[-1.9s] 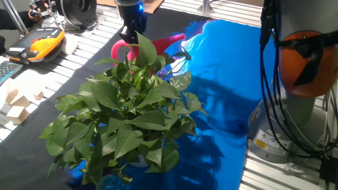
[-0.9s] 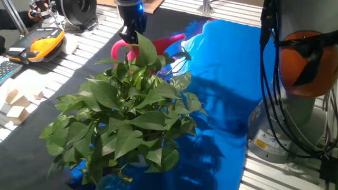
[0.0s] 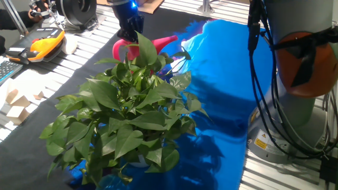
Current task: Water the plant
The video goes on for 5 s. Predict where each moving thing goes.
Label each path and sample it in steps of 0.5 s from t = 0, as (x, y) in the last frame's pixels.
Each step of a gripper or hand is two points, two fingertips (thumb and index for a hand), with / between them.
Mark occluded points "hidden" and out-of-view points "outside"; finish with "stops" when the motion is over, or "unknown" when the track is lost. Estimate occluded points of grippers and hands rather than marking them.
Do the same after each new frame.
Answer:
human hand: (35, 9)/(42, 15) (35, 7)/(41, 13) (33, 5)/(39, 11) (31, 4)/(37, 10) (31, 3)/(37, 9) (30, 3)/(36, 8) (31, 3)/(37, 8) outside outside outside outside
gripper: (138, 48)/(138, 47) (137, 45)/(137, 44) (135, 38)/(136, 38) (134, 31)/(135, 31) (134, 28)/(134, 28) stops

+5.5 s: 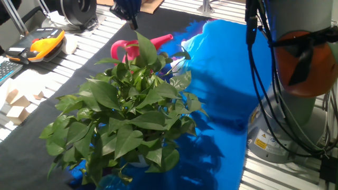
gripper: (133, 29)/(135, 28) (119, 32)/(133, 23) (113, 32)/(132, 22) (110, 34)/(128, 25) (108, 37)/(126, 28) (107, 37)/(126, 28) (107, 38)/(125, 29) (106, 39)/(124, 30) (105, 41)/(123, 31) stops

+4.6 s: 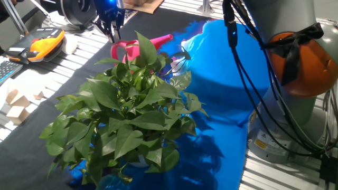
gripper: (105, 42)/(122, 32) (105, 43)/(122, 33) (105, 44)/(121, 34) (105, 46)/(121, 35) (104, 47)/(120, 36) (104, 48)/(120, 37) (104, 49)/(120, 38) (104, 50)/(120, 39) (104, 52)/(120, 41) (105, 53)/(119, 43) (107, 51)/(119, 42)

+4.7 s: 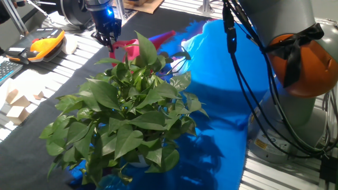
pink watering can: (142, 61) (142, 54) (144, 48) (147, 44) (147, 45) (147, 47) (147, 48) (148, 48) (149, 48) (151, 46) (152, 46)
gripper: (106, 52)/(119, 43) (107, 47)/(120, 38) (110, 37)/(123, 29) (116, 30)/(130, 22) (121, 25)/(137, 17) (122, 23)/(139, 16) (124, 21)/(142, 15) (126, 20)/(144, 14) (129, 18)/(147, 12) (132, 16)/(150, 10) (133, 16)/(151, 10)

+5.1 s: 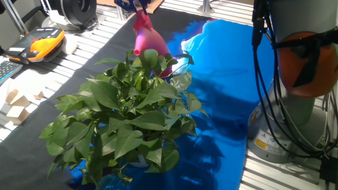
pink watering can: (152, 46) (152, 46) (152, 46) (153, 45) (156, 39) (158, 37) (160, 36) (163, 35) (165, 35) (167, 34) (168, 34)
gripper: (133, 16)/(151, 10) (132, 16)/(151, 11) (132, 16)/(151, 11) (132, 16)/(151, 11) (135, 9)/(154, 3) (140, 5)/outside (142, 4)/outside (144, 3)/outside (147, 2)/outside (149, 2)/outside (150, 1)/outside

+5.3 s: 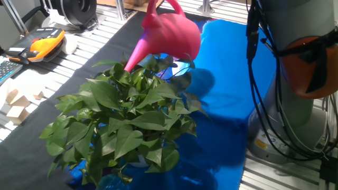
pink watering can: (169, 33) (170, 33) (170, 33) (170, 34) (168, 36) (166, 41) (166, 46) (165, 52) (167, 53) (168, 56) (170, 59)
gripper: (150, 1)/outside (151, 1)/outside (152, 1)/outside (150, 2)/outside (146, 4)/outside (142, 10)/(160, 3) (139, 18)/(157, 11) (138, 29)/(154, 21) (138, 36)/(153, 27) (138, 41)/(152, 31) (139, 46)/(152, 36)

